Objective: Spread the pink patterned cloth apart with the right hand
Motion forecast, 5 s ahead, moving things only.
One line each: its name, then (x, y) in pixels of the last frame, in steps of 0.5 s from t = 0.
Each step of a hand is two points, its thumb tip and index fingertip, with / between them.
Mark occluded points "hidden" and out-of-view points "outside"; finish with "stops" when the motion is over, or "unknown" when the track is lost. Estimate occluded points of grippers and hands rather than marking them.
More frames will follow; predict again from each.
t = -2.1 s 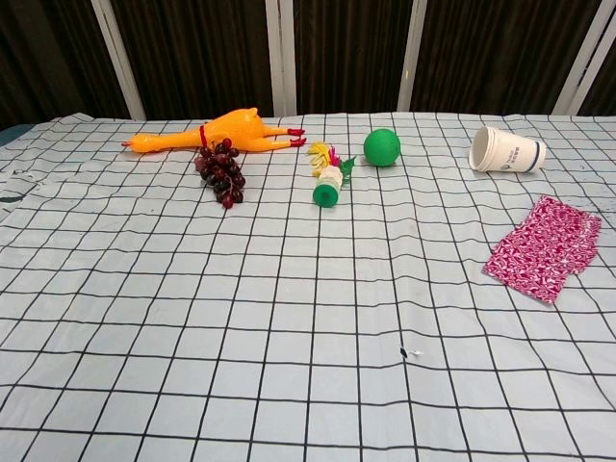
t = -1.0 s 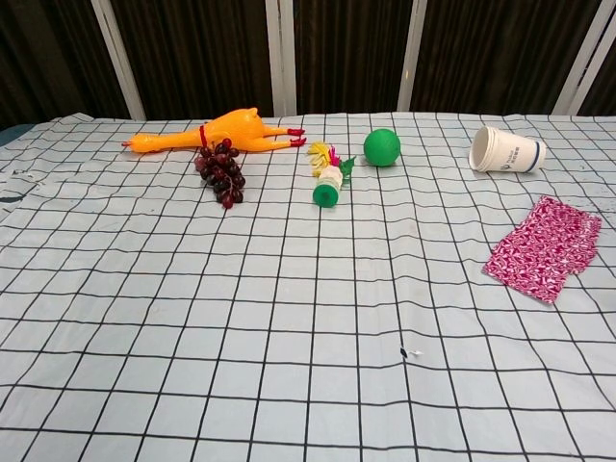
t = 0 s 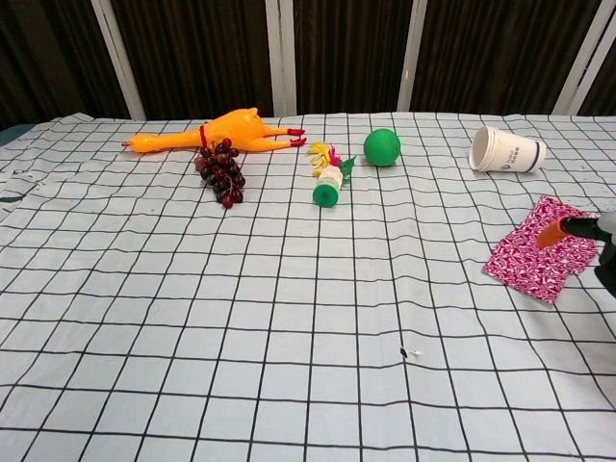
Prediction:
pink patterned cloth piece: (524, 276) (524, 276) (524, 276) (523, 278) (518, 286) (511, 296) (505, 304) stops
right robot hand: (604, 267)/(538, 244) (581, 278)/(518, 261) (572, 284)/(513, 269) (569, 291)/(511, 278) (564, 301)/(506, 287) (558, 313)/(499, 298) (555, 318)/(495, 301) (567, 292)/(507, 276) (576, 270)/(522, 258) (570, 269)/(520, 259) (559, 270)/(510, 260)

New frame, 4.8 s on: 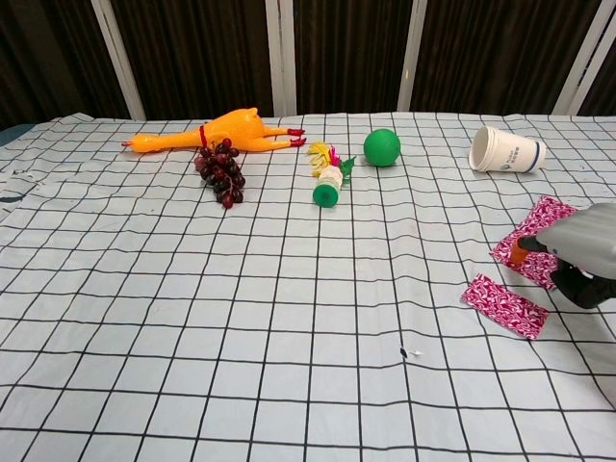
pink patterned cloth piece: (528, 262) (522, 257) (515, 253) (513, 251) (489, 237) (494, 239) (482, 237) (469, 234) (456, 232) stops
right robot hand: (563, 271)/(513, 262) (552, 267)/(506, 258) (531, 257)/(498, 256) (520, 251)/(494, 258) (516, 245)/(474, 238) (521, 245)/(479, 238) (506, 245)/(466, 237) (481, 242)/(447, 238) (462, 232)/(427, 224) (481, 224)/(429, 197) outside

